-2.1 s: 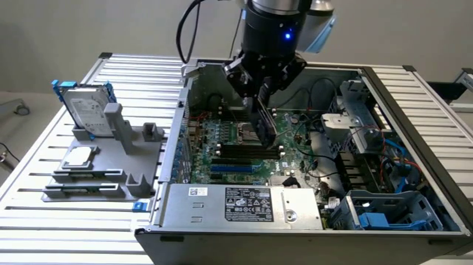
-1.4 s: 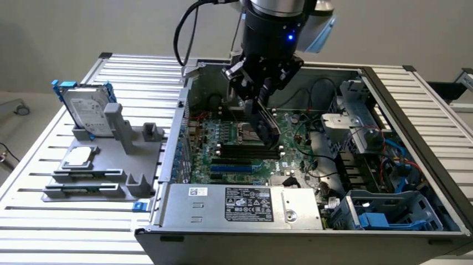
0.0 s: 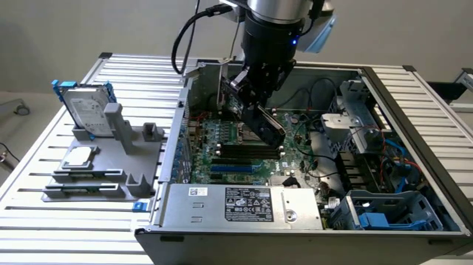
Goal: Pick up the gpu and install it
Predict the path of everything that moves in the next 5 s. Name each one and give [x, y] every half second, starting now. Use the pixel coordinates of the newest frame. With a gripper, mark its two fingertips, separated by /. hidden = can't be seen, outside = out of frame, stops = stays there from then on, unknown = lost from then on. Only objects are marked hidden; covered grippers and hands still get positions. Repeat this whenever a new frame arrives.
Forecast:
black graphics card: [252, 115] [251, 116] [251, 117] [251, 118] [250, 119] [250, 121] [249, 122] stops
gripper: [257, 110]/[250, 114] [256, 112]/[250, 116] [255, 113]/[250, 118] [255, 115]/[251, 120] [254, 116]/[251, 122] [254, 118]/[251, 124] stops

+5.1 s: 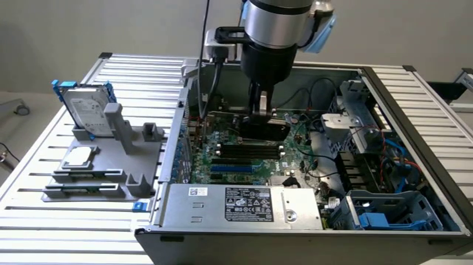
black graphics card: [248, 125] [247, 127] [246, 129] [245, 133] [242, 138] [240, 141] [239, 143] [237, 145] [235, 147] [234, 149] [234, 151]
gripper: [252, 120]/[253, 127] [251, 122]/[251, 128] [249, 123]/[250, 130] [248, 127]/[248, 134] [246, 132]/[247, 139] [240, 135]/[240, 142] [239, 137]/[239, 144] [239, 138]/[239, 145] [238, 140]/[238, 147] [238, 144]/[238, 150] [238, 146]/[238, 152]

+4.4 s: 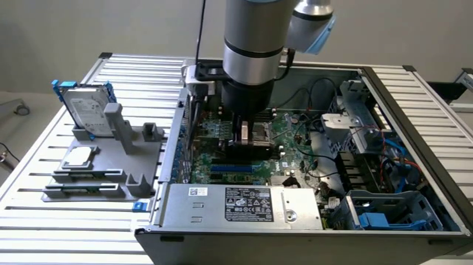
black graphics card: [234, 149] [234, 150] [234, 152] [233, 153] [232, 154] [231, 155] stops
gripper: [238, 143]/[238, 150] [238, 145]/[238, 152] [237, 147]/[238, 154] [236, 148]/[236, 155] [235, 149]/[236, 156] stops

